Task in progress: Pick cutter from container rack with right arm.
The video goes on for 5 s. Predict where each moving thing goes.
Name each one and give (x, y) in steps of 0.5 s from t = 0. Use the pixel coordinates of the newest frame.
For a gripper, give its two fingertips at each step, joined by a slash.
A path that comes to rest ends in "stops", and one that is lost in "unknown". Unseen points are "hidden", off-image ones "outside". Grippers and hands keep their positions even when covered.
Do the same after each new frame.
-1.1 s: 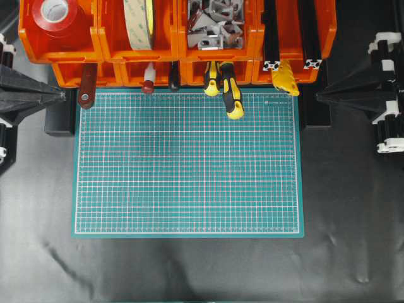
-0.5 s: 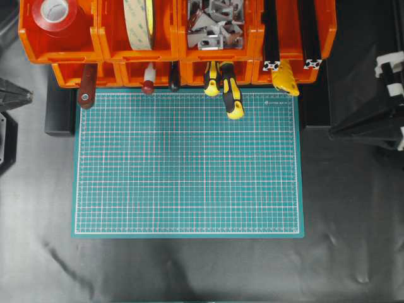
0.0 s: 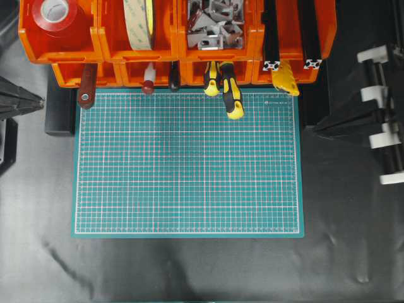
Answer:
yellow utility cutter: (281, 68) (281, 68) (281, 68) (281, 68) (281, 68) (281, 68) (280, 68) (281, 76) (284, 88) (280, 116) (248, 179)
robot's right gripper: (314, 142)/(312, 134) (312, 130)/(314, 122) (304, 138)/(307, 121) (283, 134)/(291, 93) (270, 125)/(280, 86) (273, 119)/(283, 82) (275, 107)/(281, 88) (276, 115)/(281, 96) (275, 129)/(281, 111) (270, 166)/(276, 144) (254, 236)/(255, 213)

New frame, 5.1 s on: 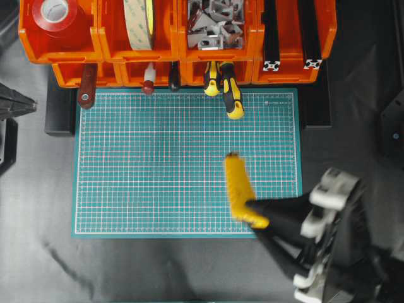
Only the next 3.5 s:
yellow utility cutter: (241, 192) (207, 195) (184, 179) (179, 166) (181, 161) (185, 160) (189, 160) (193, 160)
robot's left gripper: (39, 103)/(38, 108) (37, 104)/(36, 109) (32, 88)/(31, 94) (36, 86)/(35, 91) stops
robot's right gripper: (245, 252)/(244, 231) (212, 246)/(205, 231) (193, 216)/(184, 204) (199, 205)/(189, 194) (201, 202)/(191, 192) (215, 207)/(196, 184) (220, 216)/(202, 185) (228, 226)/(214, 185)

